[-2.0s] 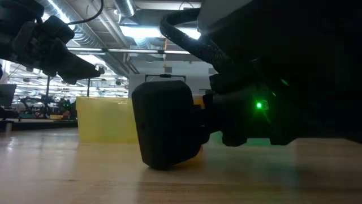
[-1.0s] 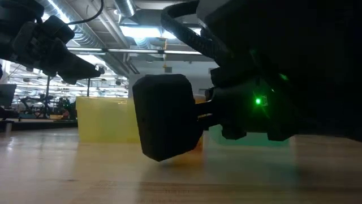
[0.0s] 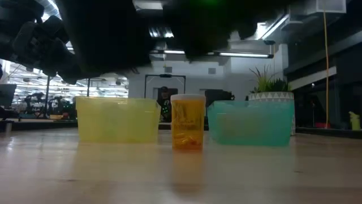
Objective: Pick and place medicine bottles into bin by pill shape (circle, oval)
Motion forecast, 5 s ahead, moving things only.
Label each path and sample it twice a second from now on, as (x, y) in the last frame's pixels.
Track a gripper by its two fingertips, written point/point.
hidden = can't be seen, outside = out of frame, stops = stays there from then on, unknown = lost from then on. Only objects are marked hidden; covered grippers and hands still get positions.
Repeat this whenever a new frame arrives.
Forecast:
robot's right gripper: (128, 61)/(172, 52) outside outside outside outside outside outside outside/(206, 4) (215, 11)/(208, 36) (214, 57)/(203, 72) (208, 81)/(197, 89)

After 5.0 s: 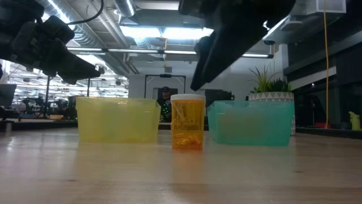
orange medicine bottle with white cap: (188, 122) (188, 122) (188, 122) (188, 122) (189, 122) (211, 95) (247, 51) (248, 76) (249, 102) (248, 114) (247, 118)
robot's right gripper: (208, 81)/(197, 89) (204, 103)/(192, 105) (190, 110)/(180, 111) (185, 110)/(178, 109) (181, 109)/(179, 110) (180, 71)/(180, 77) (235, 37)/(235, 46) (243, 58)/(244, 65) (241, 87)/(242, 89) (239, 100)/(242, 100) (236, 107)/(241, 108)

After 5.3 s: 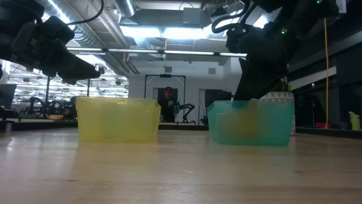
robot's right gripper: (234, 106)/(240, 107) (236, 106)/(241, 108) (231, 103)/(240, 106) (221, 53)/(226, 67) (221, 49)/(223, 63) (232, 22)/(222, 46) outside outside outside outside outside

